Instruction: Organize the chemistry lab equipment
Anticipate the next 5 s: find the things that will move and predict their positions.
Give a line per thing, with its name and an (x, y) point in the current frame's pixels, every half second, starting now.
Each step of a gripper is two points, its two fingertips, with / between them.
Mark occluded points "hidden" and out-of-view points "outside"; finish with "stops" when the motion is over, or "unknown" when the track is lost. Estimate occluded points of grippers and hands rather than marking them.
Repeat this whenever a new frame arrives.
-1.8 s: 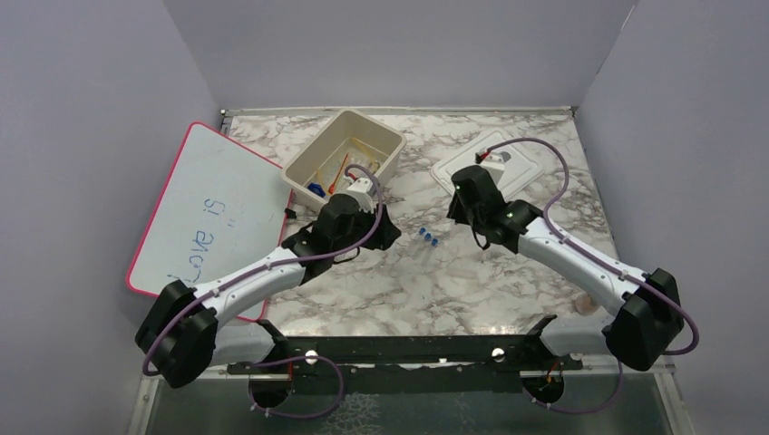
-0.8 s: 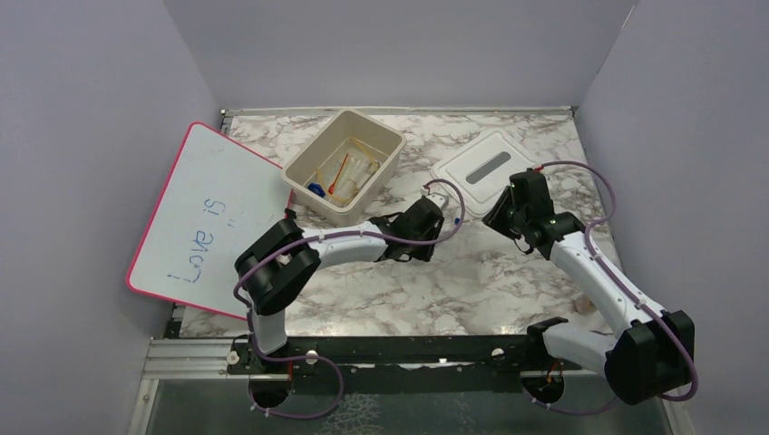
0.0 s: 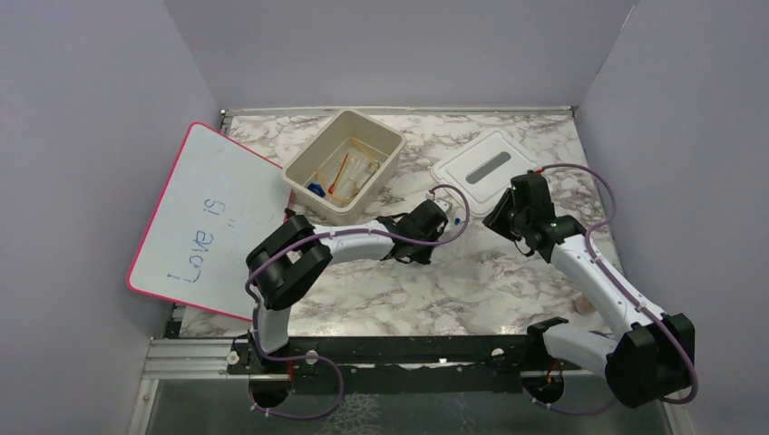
blue-capped test tube: (430, 245) (434, 240) (443, 231) (445, 230) (445, 228) (457, 221) (458, 224) (457, 229) (457, 228) (457, 228) hidden
robot's left gripper: (425, 255)/(429, 257) (428, 250)/(429, 251) (432, 242)/(433, 243) (439, 238)/(440, 239) (438, 240)/(439, 241) (424, 232)/(440, 242) (379, 196)/(399, 203) (358, 197)/(380, 203) stops
robot's right gripper: (486, 220)/(494, 225) (474, 220)/(485, 226) (452, 214)/(463, 221) (444, 218)/(453, 225) (444, 220)/(448, 224) (456, 214)/(458, 215) (460, 215)/(464, 215) (459, 225)/(463, 225) (456, 216)/(460, 216) (455, 220)/(459, 220) (453, 226)/(457, 227)

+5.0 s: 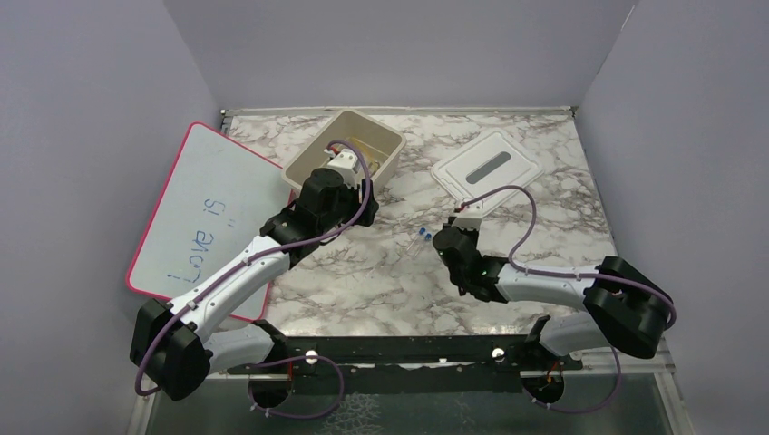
blue-capped test tube: (424, 240) (424, 240) (424, 240) (424, 240) (424, 240) (424, 240) (424, 240) (427, 233) (422, 225) stops
robot's left gripper: (356, 199)/(377, 204) (356, 200)/(378, 205) (359, 207)/(381, 213) (391, 233)/(400, 236) (419, 242)/(428, 246) (417, 251)/(425, 255) (420, 253)/(422, 254) (419, 247)/(420, 247) (414, 239)/(416, 240) stops
robot's right gripper: (453, 226)/(457, 227) (445, 224)/(468, 227) (457, 211)/(472, 214) (435, 225)/(443, 226) (469, 216)/(479, 219) (483, 218)/(492, 222) (483, 220)/(492, 224) (461, 230)/(473, 234) (430, 222)/(446, 227) (423, 216)/(432, 220) (422, 217)/(426, 219)

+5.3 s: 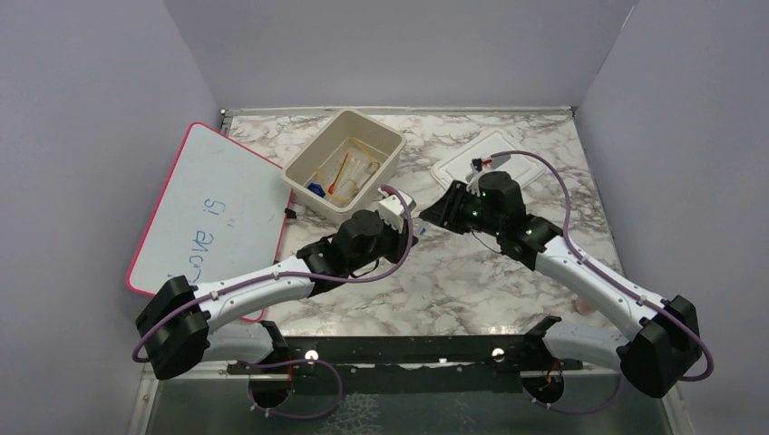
blue-capped test tube: (421, 225) (419, 224) (422, 224) (451, 226) hidden hidden hidden hidden hidden (457, 238) (457, 238)
robot's left gripper: (415, 237)/(417, 238) (413, 238)/(414, 239) (407, 233)/(416, 240) (383, 208)/(406, 219) (380, 215)/(403, 223) (374, 213)/(396, 219) (374, 215)/(397, 221) (374, 216)/(396, 222) (377, 224)/(399, 230) (405, 229)/(417, 232) (411, 240)/(418, 243)
robot's right gripper: (421, 214)/(429, 217) (416, 215)/(423, 217) (419, 217)/(422, 217) (454, 214)/(458, 215) (452, 227)/(457, 227) (458, 228)/(462, 228) (455, 227)/(459, 227) (452, 231)/(462, 231) (452, 228)/(472, 231) (466, 212)/(478, 217) (467, 218)/(479, 223)

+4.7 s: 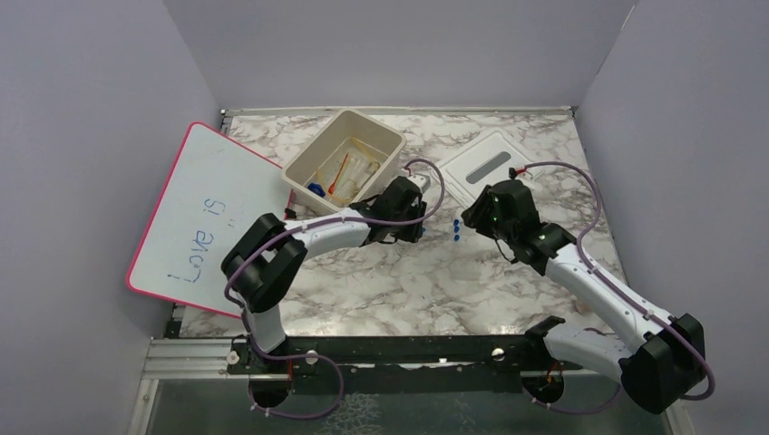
blue-capped test tube: (418, 234) (418, 234) (419, 231) (421, 218) (422, 218) (424, 219) (437, 212) (486, 216) hidden hidden hidden
robot's left gripper: (413, 231)/(421, 234) (409, 244)/(415, 247) (410, 245)/(411, 245) (414, 230)/(414, 230) (420, 230)/(420, 230) (419, 232)/(419, 232) (401, 220)/(419, 231) (393, 219)/(412, 227) stops
robot's right gripper: (465, 214)/(477, 219) (468, 218)/(480, 223) (464, 218)/(475, 223) (435, 211)/(448, 216) (422, 210)/(432, 214) (426, 211)/(429, 212) (441, 204)/(443, 204) (488, 205)/(491, 206) (469, 234)/(473, 234) (457, 242)/(460, 242) (456, 236)/(459, 236)

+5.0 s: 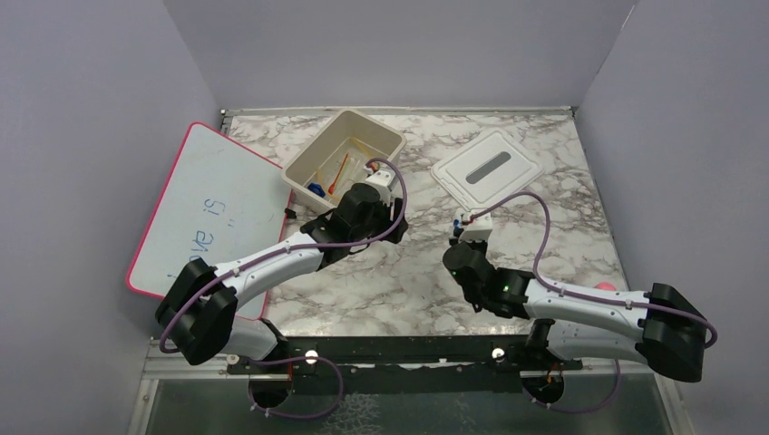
white bin lid: (487, 169) (487, 169) (487, 169) (487, 169) (487, 169) (487, 169) (485, 169) (483, 169) (480, 167) (468, 167) (452, 168)
robot's left gripper: (387, 218)/(407, 225) (386, 217)/(406, 224) (386, 217)/(406, 224) (383, 219)/(403, 226) (375, 212)/(397, 219) (380, 215)/(402, 222) (383, 203)/(405, 210) (381, 202)/(404, 209) (381, 201)/(403, 207) (381, 195)/(403, 198) (383, 184)/(405, 181)
robot's right gripper: (456, 236)/(459, 236) (456, 238)/(459, 238) (453, 245)/(463, 245) (445, 232)/(469, 235) (470, 196)/(488, 203) (493, 197)/(508, 206) (495, 193)/(504, 199) (497, 192)/(504, 197) (499, 191)/(505, 194) (494, 179)/(499, 183) (489, 164)/(490, 165)

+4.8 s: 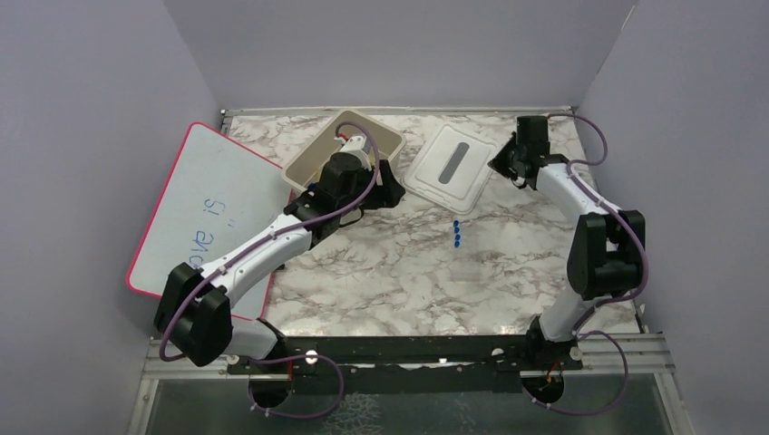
white bin lid: (452, 168) (453, 168) (453, 169) (454, 169) (452, 169) (455, 167) (457, 163) (457, 159) (444, 140) (399, 128) (349, 133)
robot's left gripper: (380, 189)/(403, 189) (384, 182)/(406, 179) (385, 190)/(407, 187) (385, 190)/(407, 188) (390, 196)/(411, 193) (407, 202)/(428, 196) (421, 194)/(443, 185) (440, 179)/(449, 175) (442, 164)/(444, 163) (372, 127)/(374, 126) (339, 146)/(340, 145)
robot's right gripper: (491, 164)/(492, 165) (484, 174)/(493, 180) (477, 180)/(487, 185) (478, 183)/(487, 187) (479, 184)/(484, 187) (482, 177)/(487, 180) (483, 182)/(487, 186) (478, 185)/(482, 190) (480, 163)/(490, 175) (490, 154)/(501, 164) (460, 166)/(471, 175)

